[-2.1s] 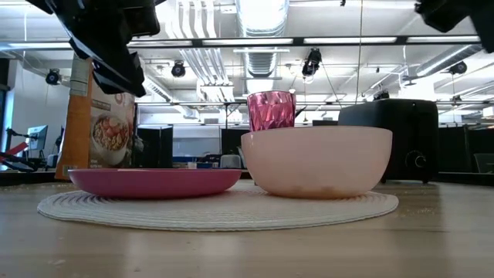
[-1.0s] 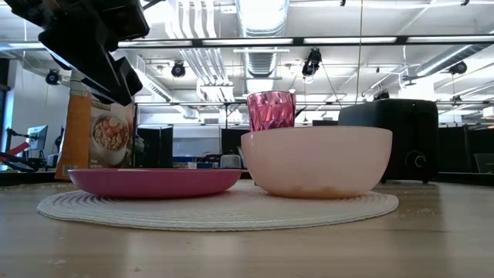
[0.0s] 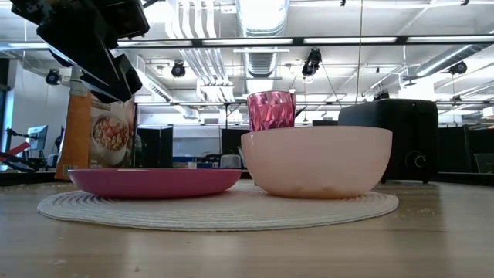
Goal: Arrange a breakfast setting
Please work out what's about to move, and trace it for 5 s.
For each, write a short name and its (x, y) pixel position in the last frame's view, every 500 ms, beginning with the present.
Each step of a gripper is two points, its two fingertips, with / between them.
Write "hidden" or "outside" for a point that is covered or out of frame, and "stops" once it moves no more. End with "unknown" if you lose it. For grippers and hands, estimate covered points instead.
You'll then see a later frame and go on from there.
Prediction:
robot's left gripper: (126, 95)/(116, 83) (127, 94)/(117, 82) (131, 89)/(122, 75) (149, 72)/(140, 55) (150, 72)/(141, 56) (150, 72)/(141, 56) (151, 70)/(142, 54) (157, 60)/(148, 43) (158, 59)/(149, 41) (160, 56)/(151, 37) (164, 48)/(156, 29)

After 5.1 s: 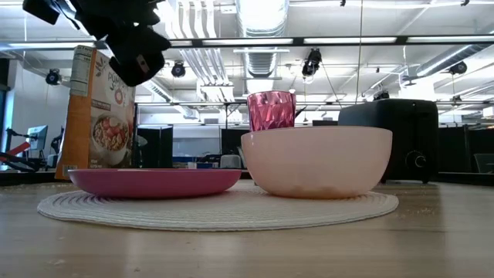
red apple: hidden (435, 14) (352, 10) (270, 7) (247, 1) (248, 0) (252, 1) (253, 0) hidden hidden (252, 1)
robot's left gripper: (166, 44)/(158, 24) outside (213, 12)/outside outside outside outside outside outside outside outside outside
robot's right gripper: outside outside/(454, 15) outside outside/(278, 2) outside outside outside outside outside outside outside

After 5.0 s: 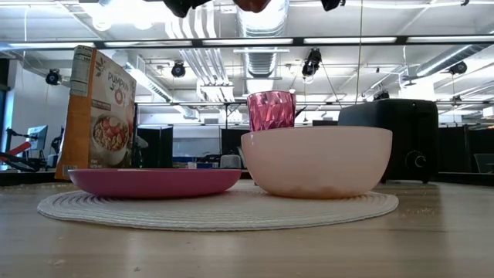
red apple: (252, 1) (253, 2) (253, 1) (252, 0) (252, 0) (251, 1) (251, 3) (233, 33) (215, 86) (213, 123) (201, 134)
robot's left gripper: outside outside outside outside outside outside outside (244, 24)/(254, 20) (216, 95)/(227, 95) (214, 121)/(228, 122) (202, 130)/(215, 127)
robot's right gripper: outside outside outside outside outside outside outside outside/(306, 5) outside/(310, 8) (321, 2)/(320, 16) (322, 3)/(320, 17)

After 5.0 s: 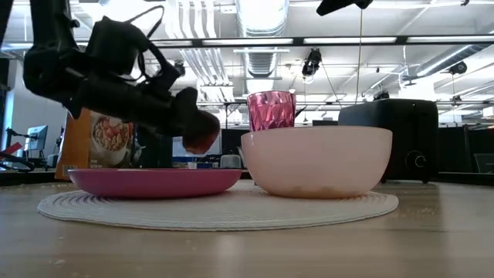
red apple: (201, 134) (211, 144) (210, 148) (209, 153) (208, 156) (206, 157) stops
robot's left gripper: (202, 130)/(215, 127) (213, 140)/(227, 137) (212, 149)/(226, 148) (211, 153)/(225, 152) (209, 155)/(223, 156) (207, 156)/(223, 155) (205, 151)/(221, 147) (201, 140)/(217, 133) (197, 82)/(209, 69) (192, 48)/(193, 30) (182, 65)/(184, 60)
robot's right gripper: (322, 3)/(320, 17) (322, 2)/(320, 16) (322, 2)/(320, 16) (322, 2)/(320, 16) (322, 2)/(320, 17) (322, 2)/(320, 17) (322, 2)/(320, 17) (322, 2)/(320, 17) (322, 2)/(320, 16) (322, 3)/(319, 16) outside

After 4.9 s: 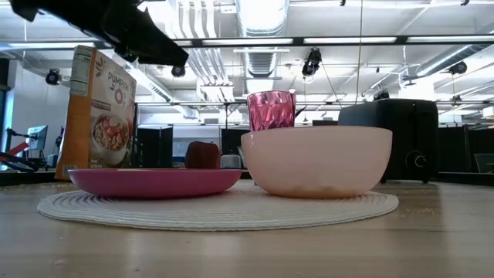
robot's left gripper: (184, 62)/(186, 57) (185, 60)/(190, 52) (180, 60)/(185, 55) (172, 63)/(177, 61) (171, 64)/(177, 62) (171, 70)/(177, 68) stops
robot's right gripper: outside outside outside outside (309, 52)/(321, 57) (309, 87)/(321, 93) (296, 101)/(307, 106) (296, 109)/(304, 112) (295, 111)/(299, 112) (294, 110)/(298, 111) (288, 106)/(296, 109)

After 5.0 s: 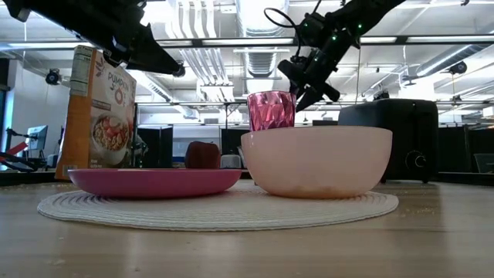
dark metal spoon: hidden hidden hidden hidden hidden hidden hidden hidden (297, 110) (305, 86) (279, 52)
clear glass: hidden hidden hidden hidden hidden (286, 148) (290, 148) (298, 148) (303, 148) stops
robot's left gripper: (172, 70)/(178, 68) (172, 71)/(178, 68) (172, 71)/(178, 67) (173, 71)/(178, 67) (173, 70)/(179, 66) (173, 70)/(179, 66) (173, 70)/(179, 66) (174, 70)/(179, 65) (174, 69)/(180, 64) (183, 50)/(187, 46) (211, 13)/(215, 7)
robot's right gripper: (288, 106)/(296, 109) (282, 119)/(288, 121) (279, 103)/(285, 106) (283, 102)/(291, 107) (274, 108)/(281, 114) (274, 115)/(278, 118) (274, 114)/(274, 115) (274, 110)/(275, 110) (285, 91)/(286, 91) (290, 51)/(291, 52) (270, 3)/(270, 3)

